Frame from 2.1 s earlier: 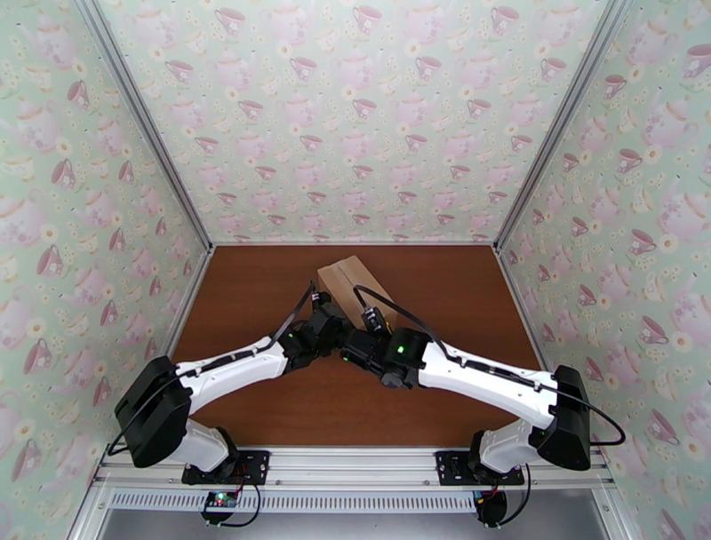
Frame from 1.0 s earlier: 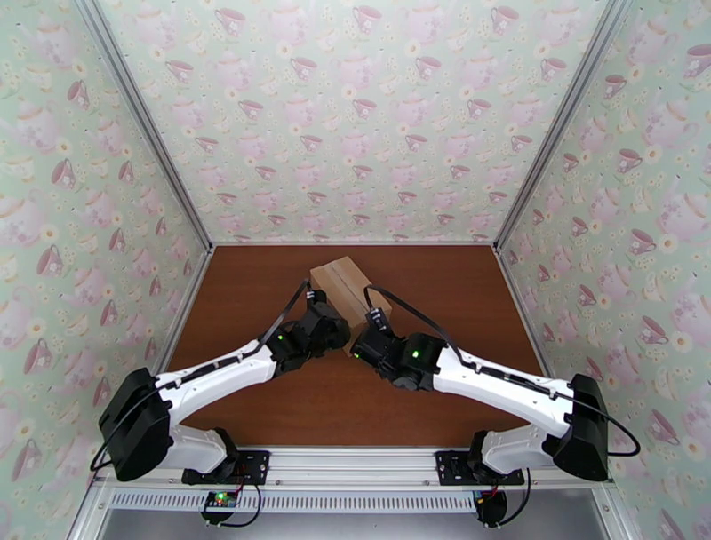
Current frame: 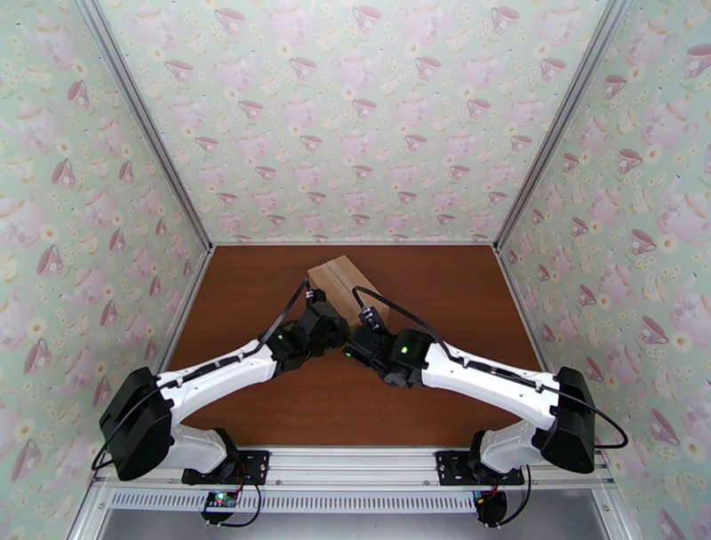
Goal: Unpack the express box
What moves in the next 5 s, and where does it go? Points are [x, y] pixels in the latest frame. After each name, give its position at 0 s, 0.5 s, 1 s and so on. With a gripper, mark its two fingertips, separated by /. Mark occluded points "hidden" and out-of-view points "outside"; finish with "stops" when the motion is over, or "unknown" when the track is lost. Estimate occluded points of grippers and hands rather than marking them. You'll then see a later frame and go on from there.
left gripper: [347, 334]/[340, 340] [349, 333]/[342, 338] [350, 332]/[343, 338] [347, 333]/[340, 338] [341, 326]/[334, 332] [328, 311]/[322, 316] [310, 299]/[303, 303] [298, 293]/[291, 297] [311, 312]/[304, 317] [324, 332]/[317, 338] [333, 339]/[326, 344]
right gripper: [353, 337]/[360, 332] [353, 334]/[360, 330] [354, 333]/[361, 329] [358, 335]/[364, 331] [360, 340]/[366, 335] [355, 342]/[362, 337] [350, 340]/[357, 336] [345, 339]/[351, 335] [341, 341]/[348, 336] [338, 343]/[345, 338] [336, 344]/[343, 339]

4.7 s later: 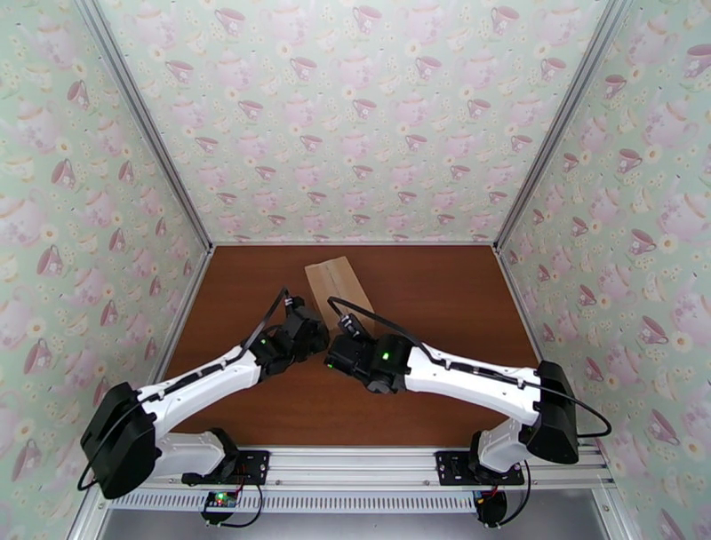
taped brown cardboard box: [339, 306] [345, 304] [350, 302] [351, 303] [353, 307] [353, 306] [352, 304] [351, 302] [351, 302] [353, 301] [346, 301]
yellow utility knife: hidden hidden hidden hidden hidden hidden hidden [382, 340] [408, 308] [407, 276] [384, 281]
left gripper: [329, 340]/[322, 346] [335, 338]/[328, 343] [340, 336]/[333, 341] [339, 334]/[332, 339] [338, 321]/[332, 326] [349, 296]/[342, 302] [349, 295]/[342, 300] [345, 293]/[338, 298] [327, 292]/[320, 297] [318, 290]/[312, 295] [324, 276]/[318, 281]
right gripper: [337, 343]/[343, 339] [335, 344]/[342, 340] [335, 344]/[341, 340] [338, 345]/[345, 341] [348, 349]/[354, 345] [350, 351]/[357, 346] [362, 355]/[369, 351] [378, 352]/[385, 349] [402, 321]/[408, 321] [400, 293]/[406, 294] [377, 299]/[384, 300]

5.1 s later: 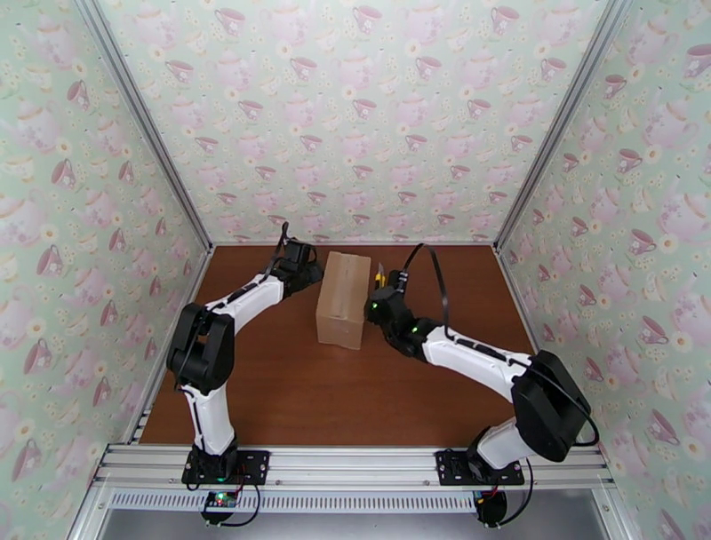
taped brown cardboard box: [343, 301] [328, 310] [328, 310] [328, 310] [328, 308] [336, 312] [341, 318] [342, 320] [342, 321] [336, 323] [331, 323]
yellow utility knife: [379, 283] [359, 306] [392, 267] [385, 249] [375, 257] [389, 281] [406, 294] [410, 281] [400, 271] [388, 285] [389, 296]
left gripper: [323, 273]/[318, 279] [308, 281]/[301, 287] [290, 311]/[284, 317] [297, 333]/[291, 339] [299, 331]/[292, 337] [298, 324]/[291, 329] [292, 320]/[285, 326] [298, 339]/[292, 344] [311, 343]/[304, 348] [307, 328]/[301, 334] [297, 323]/[291, 328]
right gripper: [372, 302]/[379, 303] [352, 327]/[359, 328] [385, 289]/[391, 290] [380, 266]/[387, 266] [374, 274]/[380, 273] [385, 302]/[392, 301] [400, 314]/[406, 315] [403, 300]/[409, 302] [396, 290]/[402, 291] [386, 304]/[393, 304] [388, 317]/[395, 315]

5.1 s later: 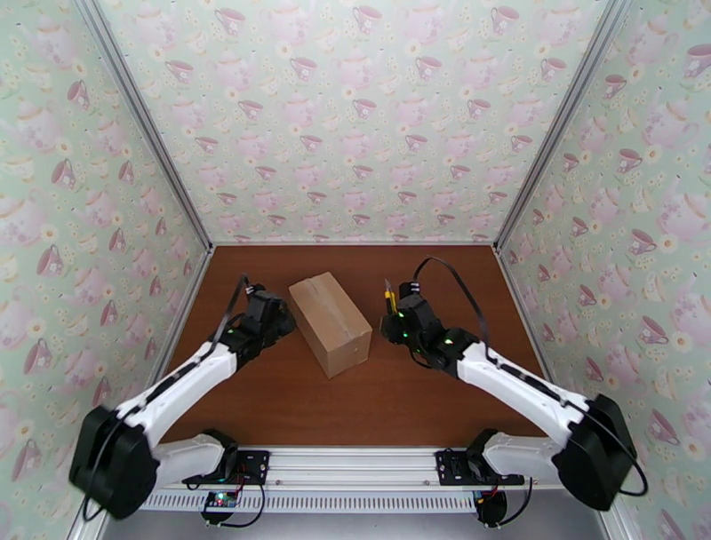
yellow utility knife: [390, 298] [394, 324] [386, 339] [380, 351] [377, 351] stops
left gripper: [295, 322]/[289, 328] [284, 301]/[278, 307] [297, 275]/[291, 281] [307, 254]/[301, 260] stops
right gripper: [389, 319]/[396, 317] [396, 342]/[402, 339] [387, 355]/[394, 351] [381, 364]/[388, 360] [378, 364]/[385, 360] [375, 367]/[382, 362] stops

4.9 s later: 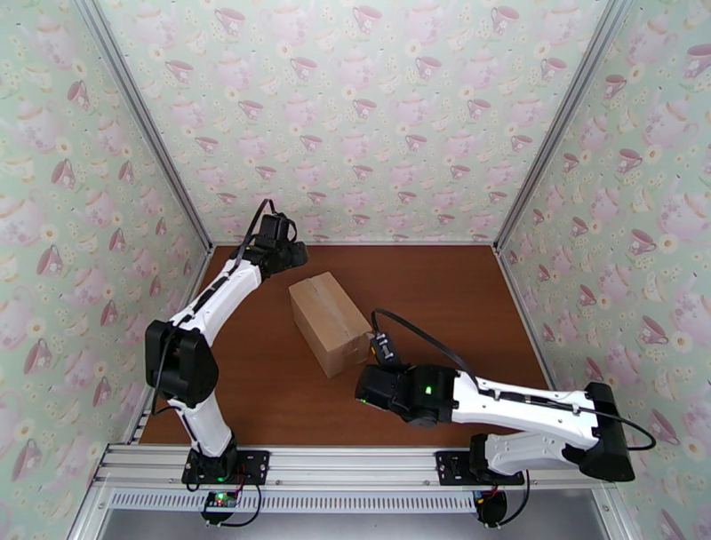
left gripper: [308, 256]/[302, 261] [308, 258]/[302, 264] [308, 259]/[302, 264] [308, 259]/[302, 264] [308, 259]/[302, 264] [308, 259]/[302, 265] [308, 263]/[303, 269] [311, 266]/[305, 272] [315, 267]/[309, 273] [321, 268]/[315, 274] [328, 267]/[322, 272]
right gripper: [373, 367]/[380, 362] [371, 368]/[378, 363] [369, 367]/[376, 362] [369, 367]/[375, 362] [368, 366]/[375, 362] [367, 365]/[374, 361] [365, 364]/[372, 360] [363, 364]/[369, 359] stops

